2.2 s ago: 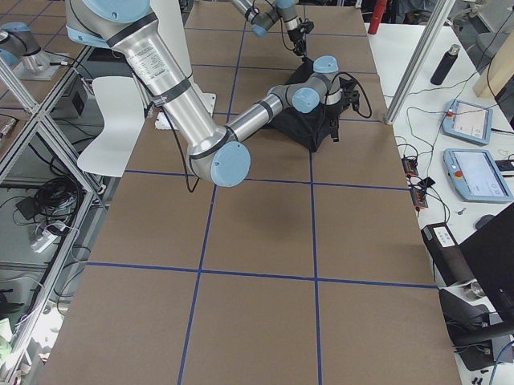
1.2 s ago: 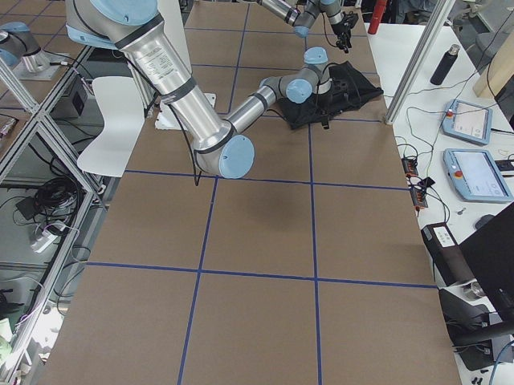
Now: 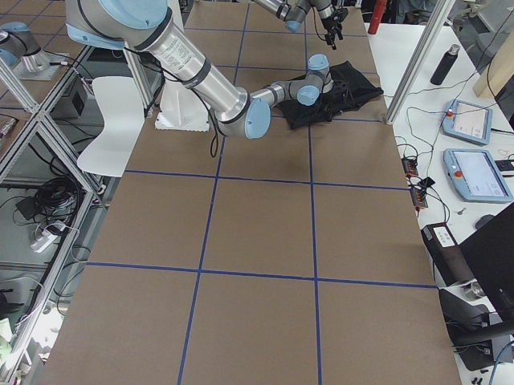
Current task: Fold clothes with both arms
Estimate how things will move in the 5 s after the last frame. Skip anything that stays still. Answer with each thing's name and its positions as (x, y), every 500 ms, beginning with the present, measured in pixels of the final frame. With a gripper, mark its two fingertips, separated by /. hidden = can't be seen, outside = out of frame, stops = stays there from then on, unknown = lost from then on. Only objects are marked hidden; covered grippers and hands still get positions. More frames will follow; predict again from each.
black garment: (329, 95) (329, 95) (329, 95) (328, 95) (327, 95) (320, 98) (309, 103) (304, 105) stops
robot's right gripper: (330, 108)/(328, 122) (325, 110)/(324, 123) (323, 113)/(322, 123) (323, 115)/(323, 119) (320, 113)/(320, 113) (304, 115)/(304, 116) (284, 119)/(284, 120) (282, 119)/(282, 123) (287, 104)/(285, 117) (275, 106)/(277, 116) (265, 105)/(272, 113)

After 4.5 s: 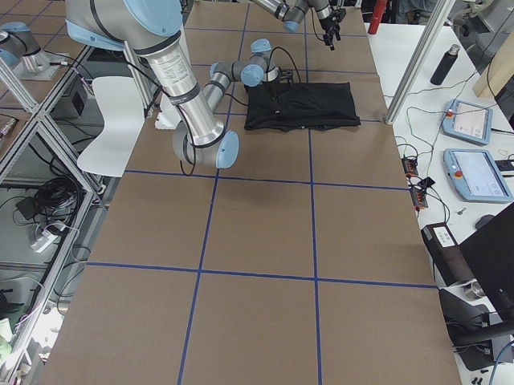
robot's right gripper: (275, 106)/(277, 116) (264, 105)/(271, 113) (252, 114)/(261, 122) (254, 121)/(260, 126) (256, 122)/(259, 125) (257, 122)/(257, 122) (258, 122)/(258, 122) (245, 131)/(245, 131) (246, 126)/(246, 128) (266, 108)/(270, 118) (275, 115)/(281, 123)

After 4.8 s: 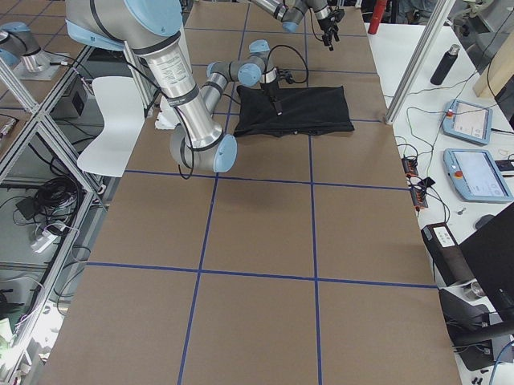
robot's right gripper: (274, 109)/(280, 118) (275, 122)/(281, 130) (274, 125)/(280, 133) (278, 132)/(284, 139) (276, 141)/(283, 149) (289, 121)/(296, 129) (302, 118)/(309, 125) (311, 121)/(317, 127) (313, 123)/(319, 130) (316, 128)/(323, 135) (320, 138)/(328, 145)

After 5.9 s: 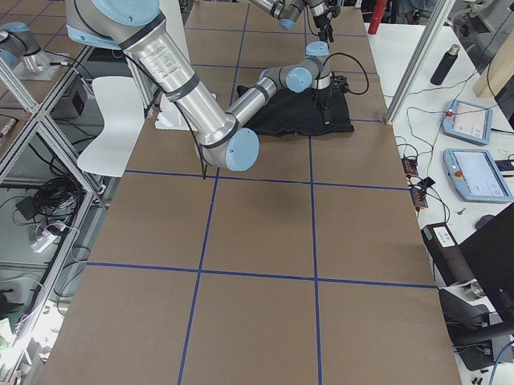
robot's left gripper: (326, 44)/(322, 49) (303, 53)/(301, 56) (272, 68)/(270, 73) (250, 80)/(249, 85) (246, 83)/(245, 88) (242, 87)/(242, 91) (239, 89)/(239, 93) stops
robot's right gripper: (315, 115)/(319, 128) (294, 119)/(294, 134) (283, 119)/(282, 135) (279, 118)/(279, 134) (279, 118)/(279, 134) (280, 118)/(280, 134) (280, 118)/(280, 134) (280, 118)/(280, 134) (278, 117)/(278, 133) (269, 108)/(267, 124) (256, 108)/(250, 123)

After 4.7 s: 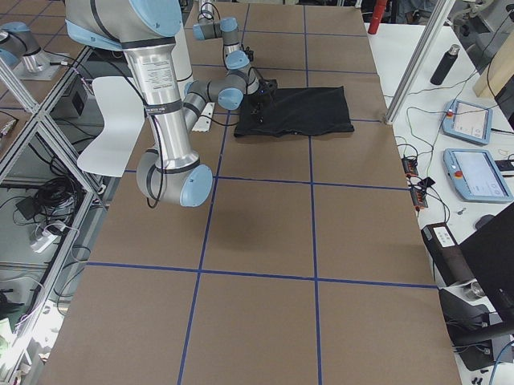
robot's right gripper: (263, 108)/(259, 123) (254, 110)/(247, 124) (253, 114)/(246, 127) (250, 115)/(243, 128) (248, 116)/(241, 129) (247, 120)/(245, 125) (250, 121)/(250, 121) (255, 120)/(255, 120) (257, 119)/(254, 126) (256, 120)/(250, 133) (255, 122)/(249, 135)

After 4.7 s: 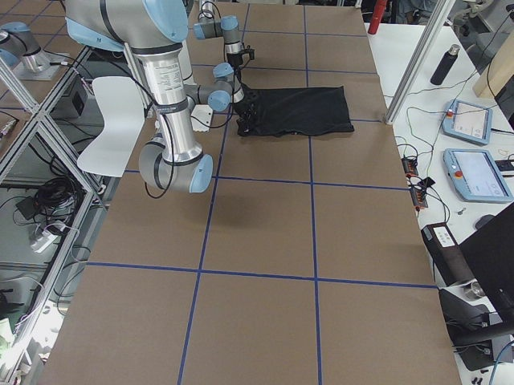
robot's left gripper: (240, 91)/(240, 91) (240, 91)/(240, 91) (240, 91)/(240, 91) (240, 91)/(240, 91) (240, 89)/(240, 89) (236, 76)/(236, 76) (234, 66)/(234, 66) (254, 69)/(254, 69) (279, 70)/(279, 70) (299, 77)/(299, 78) (305, 83)/(305, 83)
robot's right gripper: (255, 121)/(250, 134) (255, 123)/(249, 135) (255, 121)/(250, 132) (255, 125)/(254, 127) (256, 118)/(255, 119) (244, 110)/(243, 112) (238, 98)/(237, 100) (255, 95)/(254, 97) (276, 95)/(275, 96) (296, 98)/(296, 99) (311, 105)/(310, 106)

